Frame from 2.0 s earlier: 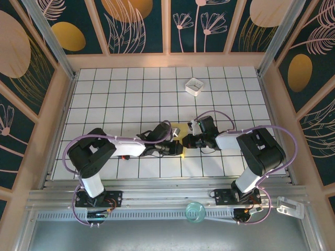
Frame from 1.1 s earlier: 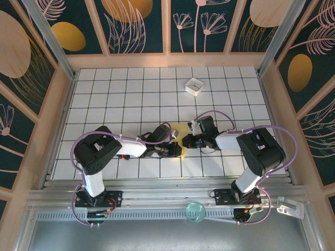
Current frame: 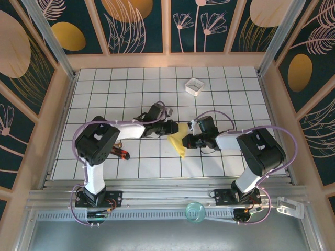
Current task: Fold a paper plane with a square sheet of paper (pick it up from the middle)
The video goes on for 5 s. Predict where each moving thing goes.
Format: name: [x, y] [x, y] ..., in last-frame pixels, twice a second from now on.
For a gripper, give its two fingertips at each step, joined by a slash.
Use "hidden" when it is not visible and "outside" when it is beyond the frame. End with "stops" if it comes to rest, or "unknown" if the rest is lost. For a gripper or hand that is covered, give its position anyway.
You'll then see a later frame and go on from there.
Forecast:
robot's left gripper: [175, 130]/[178, 129] [177, 131]/[179, 131] [177, 131]/[179, 131] [177, 131]/[180, 131] [172, 127]/[176, 126] [181, 151]/[182, 151] [182, 154]/[182, 154] [181, 156]/[182, 156] [181, 156]/[182, 156] [182, 157]/[182, 157] [184, 161]/[185, 161]

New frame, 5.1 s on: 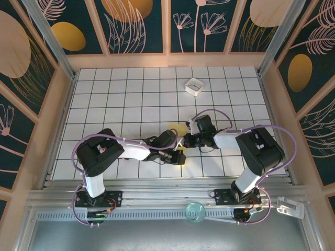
robot's left gripper: [185, 162]/[185, 162] [180, 146]/[180, 146] [179, 145]/[180, 145] [177, 147]/[178, 147] stops
robot's right gripper: [181, 143]/[181, 143] [181, 143]/[181, 143] [181, 143]/[181, 143] [181, 143]/[181, 143] [180, 143]/[182, 143] [186, 137]/[190, 137] [180, 156]/[180, 156] [177, 155]/[177, 155] [177, 153]/[177, 153] [177, 154]/[177, 154] [179, 156]/[179, 156]

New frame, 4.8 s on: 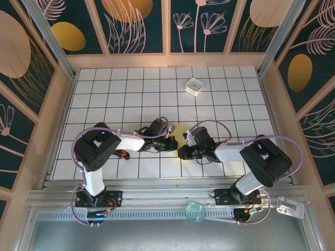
robot's left gripper: [177, 147]/[177, 147] [177, 147]/[177, 147] [177, 147]/[177, 147] [177, 146]/[179, 146] [176, 147]/[177, 147] [179, 155]/[179, 155] [179, 153]/[180, 153] [179, 152]/[179, 152] [177, 149]/[178, 149] [175, 145]/[176, 145] [171, 138]/[171, 138]

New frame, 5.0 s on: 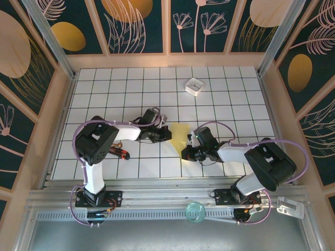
yellow paper sheet: [180, 138] [180, 139] [180, 140] [178, 140] [173, 140] stops
robot's left gripper: [170, 138]/[171, 137] [158, 132]/[161, 131] [160, 137]/[164, 136] [160, 138]/[164, 136] [161, 147]/[166, 145] [161, 144]/[167, 142] [162, 146]/[167, 144] [164, 144]/[169, 143] [163, 144]/[169, 142] [164, 143]/[169, 141] [165, 141]/[170, 139]
robot's right gripper: [182, 158]/[182, 158] [184, 158]/[184, 158] [186, 142]/[188, 142] [186, 144]/[188, 144] [182, 142]/[183, 142] [181, 142]/[182, 142] [182, 144]/[185, 145] [182, 147]/[184, 147] stops

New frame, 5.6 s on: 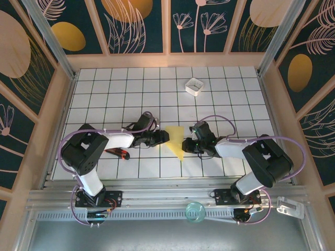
yellow paper sheet: [173, 140] [174, 140] [174, 140] [174, 140] [172, 140] [169, 140] [166, 140] [164, 138] [163, 136] stops
robot's left gripper: [163, 141]/[169, 139] [166, 141]/[171, 139] [168, 142]/[173, 139] [168, 138]/[172, 134] [169, 138]/[170, 137] [166, 139]/[167, 139] [161, 139]/[162, 139] [163, 136]/[163, 136] stops
robot's right gripper: [183, 147]/[184, 147] [183, 147]/[184, 147] [183, 147]/[184, 147] [183, 147]/[184, 147] [183, 147]/[184, 147] [183, 142]/[188, 143] [169, 146]/[176, 143] [165, 149]/[172, 146] [168, 148]/[173, 146] [170, 147]/[173, 146] [172, 147]/[172, 147]

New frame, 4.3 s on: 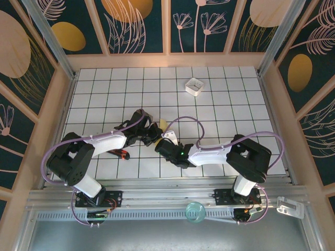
yellow paper sheet: [162, 135] [162, 135] [163, 137] [166, 141] stops
robot's left gripper: [163, 136]/[164, 136] [164, 136]/[164, 136] [163, 137]/[164, 136] [158, 134]/[163, 131] [156, 141]/[160, 138] [158, 143]/[162, 140] [160, 141]/[164, 139] [164, 141]/[168, 140] [169, 139]/[173, 137] [170, 137]/[173, 136] [172, 137]/[175, 136]

